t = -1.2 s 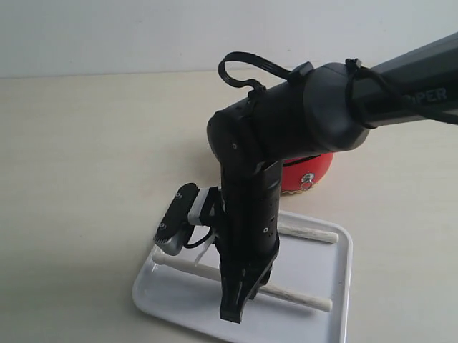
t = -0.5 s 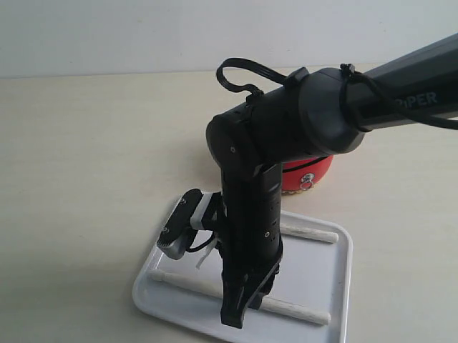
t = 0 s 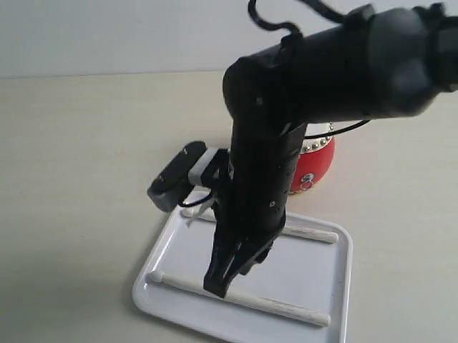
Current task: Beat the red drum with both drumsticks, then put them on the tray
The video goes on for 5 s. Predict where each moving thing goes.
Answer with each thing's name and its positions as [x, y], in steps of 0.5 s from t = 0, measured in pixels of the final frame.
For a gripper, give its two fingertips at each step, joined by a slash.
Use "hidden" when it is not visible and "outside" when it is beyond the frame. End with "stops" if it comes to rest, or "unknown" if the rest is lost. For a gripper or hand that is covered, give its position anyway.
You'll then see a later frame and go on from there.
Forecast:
robot's right gripper: [238, 278]/[246, 262] [296, 188]/[297, 188] [408, 158]/[409, 157] [411, 129]/[411, 128] [411, 129]/[411, 128] [411, 129]/[411, 128] [411, 129]/[411, 128] [411, 129]/[411, 128] [411, 129]/[411, 128] [411, 129]/[411, 129] outside

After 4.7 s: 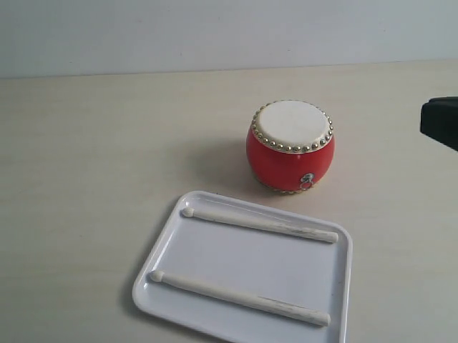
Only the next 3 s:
robot's right gripper: [424, 117]/[424, 117] outside outside outside outside stops

